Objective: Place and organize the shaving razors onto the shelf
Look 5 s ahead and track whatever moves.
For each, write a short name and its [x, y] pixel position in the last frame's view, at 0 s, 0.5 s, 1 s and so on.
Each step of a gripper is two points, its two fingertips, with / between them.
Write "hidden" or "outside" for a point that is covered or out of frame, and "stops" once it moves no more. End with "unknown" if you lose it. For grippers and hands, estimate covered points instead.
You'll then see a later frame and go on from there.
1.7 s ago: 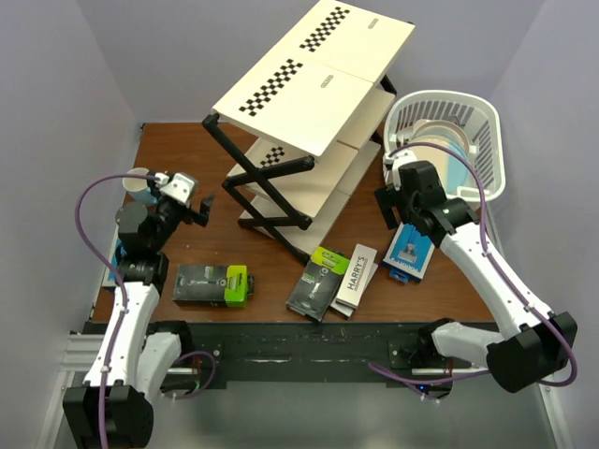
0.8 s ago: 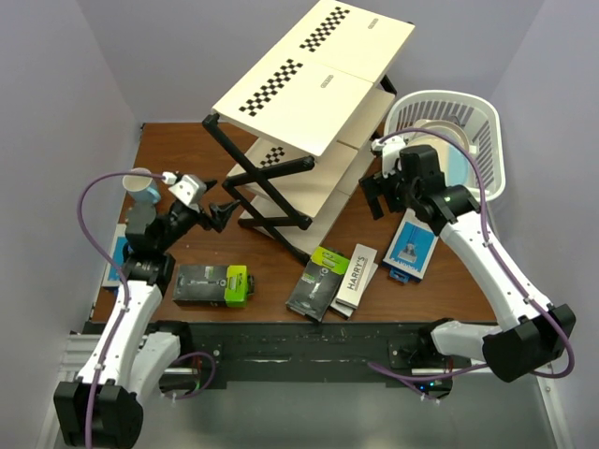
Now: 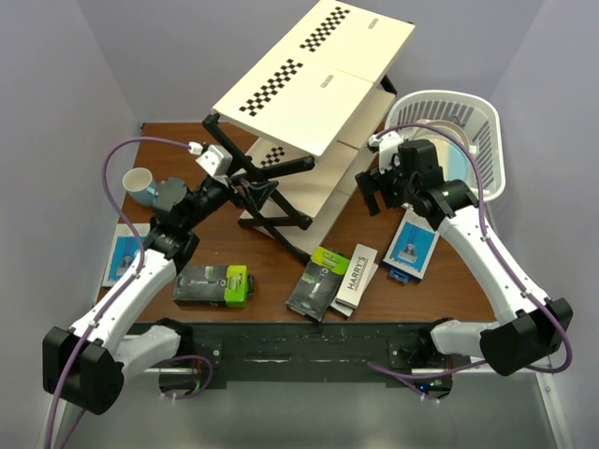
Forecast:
cream three-tier shelf: [307, 131] [295, 126] [283, 122] [271, 118] [261, 116] [249, 118] [252, 120] [271, 119] [277, 107] [290, 103] [287, 107]
robot's left gripper: [251, 158]/[276, 180] [246, 157]/[267, 172] [146, 137]/[182, 143] [165, 169]/[198, 176] [186, 175]/[212, 181] [176, 169]/[204, 175] [164, 154]/[193, 160] [169, 136]/[196, 145] [183, 119]/[209, 127] [194, 108]/[223, 117] [185, 127]/[218, 135]
robot's right gripper: [366, 200]/[397, 182] [364, 198]/[395, 181] [358, 177]/[390, 162] [366, 128]/[398, 126] [361, 108]/[388, 107] [333, 115]/[351, 114] [341, 126]/[356, 126] [356, 146]/[374, 149] [356, 153]/[375, 152] [364, 147]/[385, 146] [363, 145]/[389, 144]

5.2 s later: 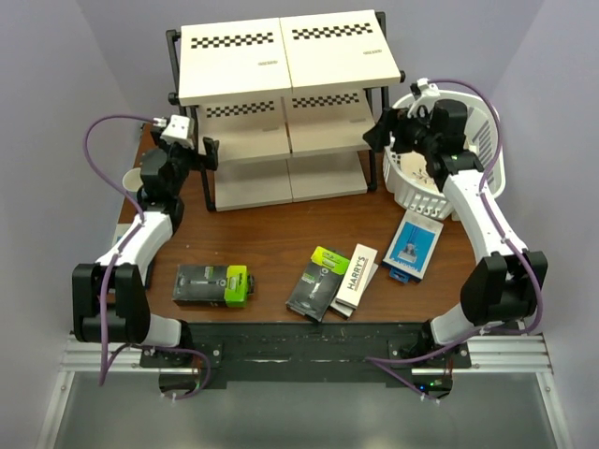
thick black and green razor box: [212, 285] [212, 285] [212, 285] [212, 285] [212, 285] [212, 285] [212, 285] [212, 282] [213, 278] [215, 277] [237, 255]
robot's left gripper: [184, 134]/[216, 141] [184, 132]/[205, 135] [191, 106]/[214, 111] [160, 128]/[195, 132] [150, 188]/[182, 189] [181, 273]/[203, 257] [197, 283]/[212, 269] [210, 242]/[225, 231] [173, 261]/[195, 243] [183, 284]/[200, 268] [219, 224]/[231, 213]
robot's right gripper: [364, 136]/[392, 133] [364, 132]/[391, 129] [365, 132]/[393, 128] [374, 139]/[405, 132] [316, 223]/[330, 196] [250, 242]/[262, 219] [225, 269]/[235, 249] [240, 271]/[248, 254] [229, 264]/[243, 242] [229, 265]/[239, 253] [248, 260]/[260, 247]

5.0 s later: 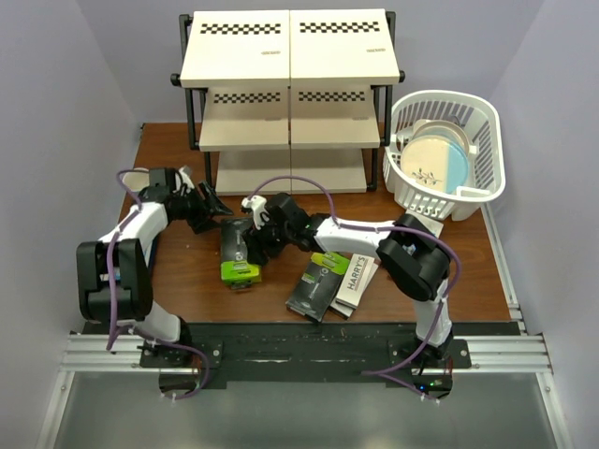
thick black and green razor box: [240, 253] [241, 252] [242, 229] [241, 219] [238, 219] [239, 218] [241, 215] [241, 211] [237, 211] stops
robot's left gripper: [219, 224]/[231, 213] [217, 278]/[226, 268] [231, 262]/[235, 256] [218, 227]/[228, 217] [226, 261]/[233, 253] [234, 254]/[238, 248] [245, 247]/[246, 245] [241, 241]/[241, 241] [231, 243]/[231, 243] [223, 233]/[229, 235] [212, 215]/[223, 214]
robot's right gripper: [249, 261]/[260, 247] [261, 252]/[274, 241] [260, 253]/[272, 245] [257, 247]/[268, 240] [249, 251]/[260, 245] [250, 252]/[261, 245] [251, 251]/[262, 244] [263, 238]/[275, 231] [263, 242]/[277, 234] [239, 218]/[259, 220] [233, 215]/[252, 218]

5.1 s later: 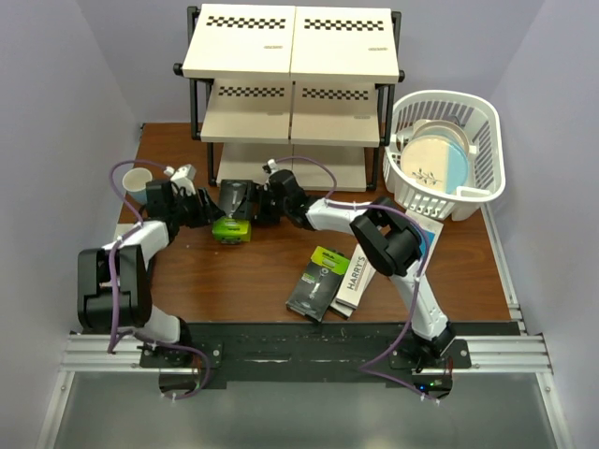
thick black and green razor box: [234, 211] [233, 211] [236, 205] [240, 194] [240, 192] [240, 192] [240, 190] [242, 187] [253, 175] stops
robot's left gripper: [213, 216]/[224, 214] [217, 213]/[224, 211] [219, 209]/[224, 208] [224, 191]/[227, 190] [230, 181]/[235, 180] [199, 185]/[199, 185] [210, 227]/[216, 223] [224, 222]/[232, 219] [230, 202]/[237, 200] [230, 195]/[231, 194] [224, 190]/[224, 190]
robot's right gripper: [233, 217]/[252, 219] [237, 219]/[249, 219] [239, 218]/[251, 214] [245, 207]/[255, 203] [247, 206]/[264, 198] [255, 215]/[255, 215] [245, 242]/[251, 230] [251, 236]/[257, 226] [258, 210]/[264, 203] [272, 197]/[274, 194] [282, 174]/[282, 174]

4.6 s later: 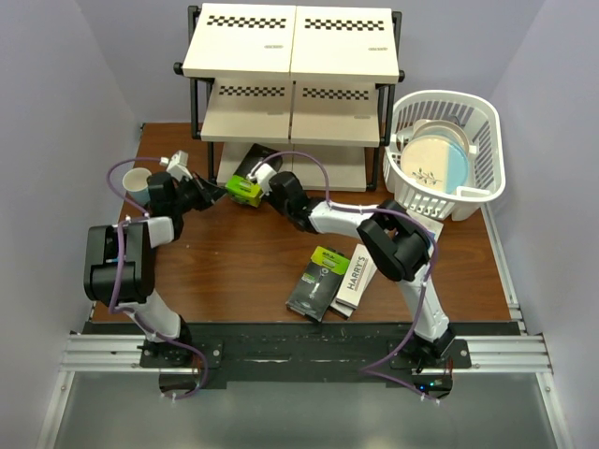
thick black and green razor box: [254, 175] [254, 171] [254, 167] [253, 163] [252, 162] [252, 161] [256, 156] [256, 156] [254, 155] stops
robot's left gripper: [226, 190]/[226, 190] [225, 193]/[225, 193] [237, 194]/[237, 194] [245, 190]/[245, 190] [246, 190]/[246, 190] [217, 178]/[217, 178] [236, 176]/[236, 176] [223, 171]/[223, 171] [232, 169]/[232, 169] [232, 173]/[232, 173] [218, 174]/[221, 171]
robot's right gripper: [280, 194]/[281, 193] [280, 174]/[280, 174] [277, 168]/[277, 168] [274, 166]/[277, 164] [274, 164]/[276, 162] [275, 164]/[277, 162] [276, 163]/[279, 161] [276, 163]/[279, 161] [277, 160]/[280, 158] [275, 157]/[279, 154] [276, 164]/[290, 154]

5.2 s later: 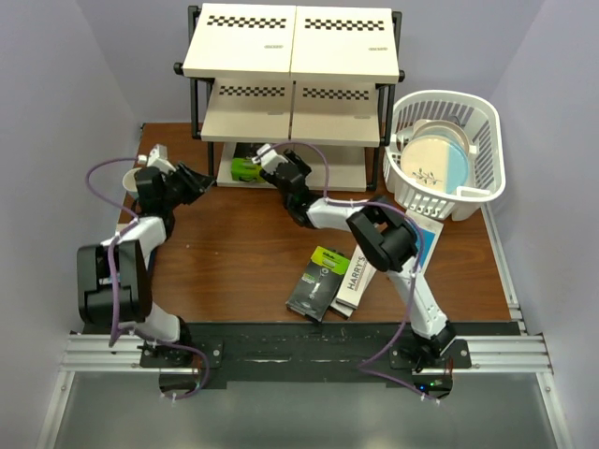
flat black and green razor box: [317, 283] [317, 283] [317, 281] [288, 262] [286, 262] [284, 256] [278, 221] [276, 210] [275, 210] [278, 215] [288, 229]
robot's left gripper: [207, 183]/[213, 179] [263, 240]/[272, 240] [282, 261]/[291, 263] [246, 232]/[258, 236] [241, 221]/[254, 222] [255, 231]/[264, 231] [257, 258]/[266, 260] [223, 241]/[236, 240] [219, 243]/[232, 240] [212, 236]/[226, 233] [223, 218]/[235, 216]
robot's right gripper: [282, 168]/[297, 156] [313, 223]/[329, 205] [315, 253]/[326, 238] [259, 237]/[264, 230] [286, 264]/[299, 240] [299, 290]/[303, 273] [282, 232]/[287, 218] [281, 230]/[295, 209] [262, 229]/[276, 212] [279, 243]/[280, 232] [318, 264]/[308, 244]

